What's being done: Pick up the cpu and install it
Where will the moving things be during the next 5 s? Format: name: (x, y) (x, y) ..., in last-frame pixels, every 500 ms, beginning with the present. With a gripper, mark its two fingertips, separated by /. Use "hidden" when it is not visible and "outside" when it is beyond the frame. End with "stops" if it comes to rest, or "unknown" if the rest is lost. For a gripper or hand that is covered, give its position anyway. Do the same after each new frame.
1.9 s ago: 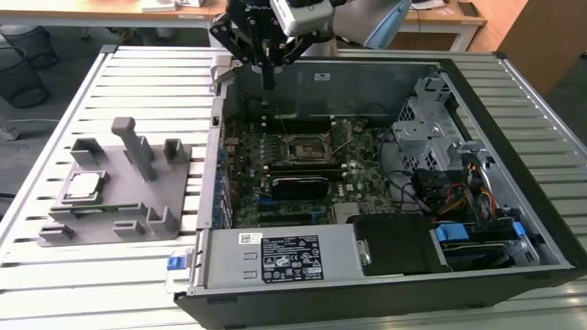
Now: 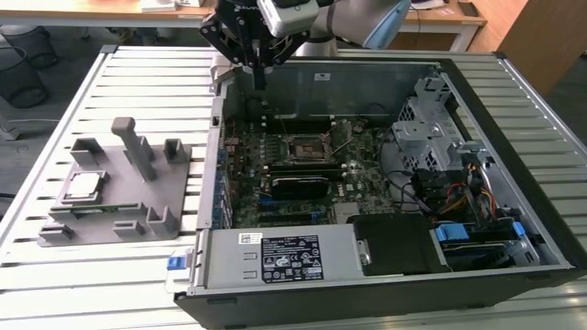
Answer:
gripper: (261, 92)/(261, 92) (259, 93)/(258, 93) (257, 93)/(256, 93) (254, 93)/(254, 93) (252, 93)/(252, 93) (250, 93)/(250, 93) (248, 93)/(248, 93) (246, 93)/(245, 93) (243, 94)/(242, 94) (240, 94)/(239, 94) (237, 94)/(236, 94)

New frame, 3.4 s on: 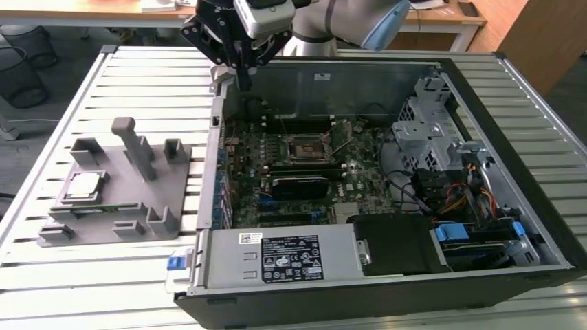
gripper: (246, 93)/(246, 93) (243, 94)/(243, 94) (240, 94)/(240, 94) (237, 94)/(237, 94) (234, 94)/(234, 94) (232, 95)/(231, 95) (229, 95)/(229, 95) (227, 95)/(226, 95) (225, 95)/(225, 95) stops

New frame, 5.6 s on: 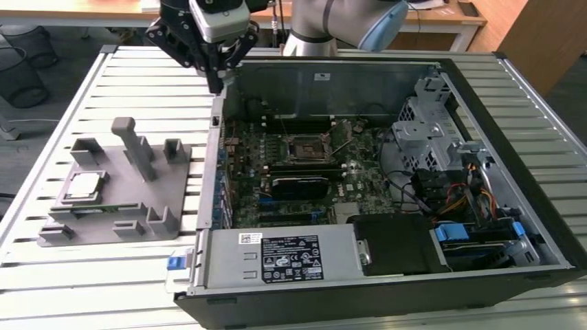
gripper: (218, 96)/(218, 96) (216, 97)/(216, 97) (214, 97)/(214, 97) (212, 97)/(212, 97) (210, 98)/(209, 98) (208, 98)/(207, 98) (205, 98)/(204, 98) (201, 98)/(200, 98) (197, 99)/(197, 99) (194, 99)/(193, 99) (191, 99)/(190, 99)

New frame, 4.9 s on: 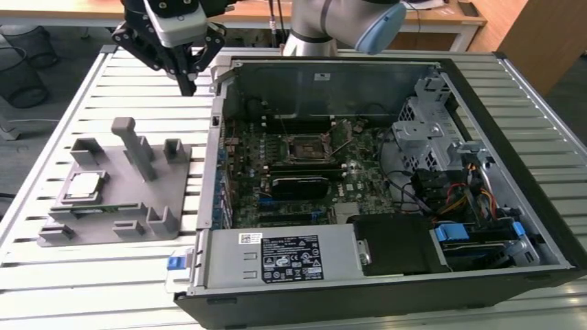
gripper: (191, 99)/(191, 99) (188, 99)/(188, 99) (185, 100)/(185, 100) (182, 100)/(182, 100) (180, 100)/(179, 100) (177, 101)/(177, 101) (175, 101)/(174, 101) (173, 101)/(172, 101) (170, 101)/(170, 101) (168, 102)/(167, 102) (165, 102)/(165, 102)

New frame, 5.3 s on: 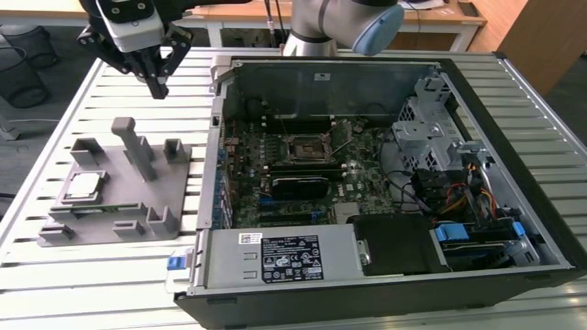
gripper: (163, 102)/(163, 102) (160, 103)/(160, 103) (158, 103)/(157, 103) (155, 103)/(155, 103) (153, 103)/(152, 103) (150, 104)/(150, 104) (147, 104)/(147, 104) (145, 104)/(144, 104) (142, 104)/(142, 104) stops

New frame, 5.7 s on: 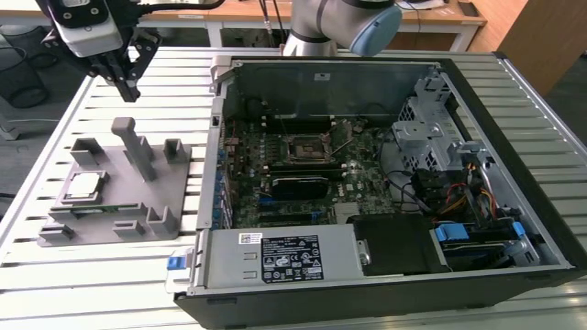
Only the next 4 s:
gripper: (135, 105)/(134, 105) (133, 106)/(132, 106) (128, 106)/(128, 106) (123, 106)/(122, 106) (119, 107)/(118, 107) (115, 107)/(115, 107) (112, 107)/(112, 107) (110, 108)/(109, 108) (107, 108)/(107, 108)

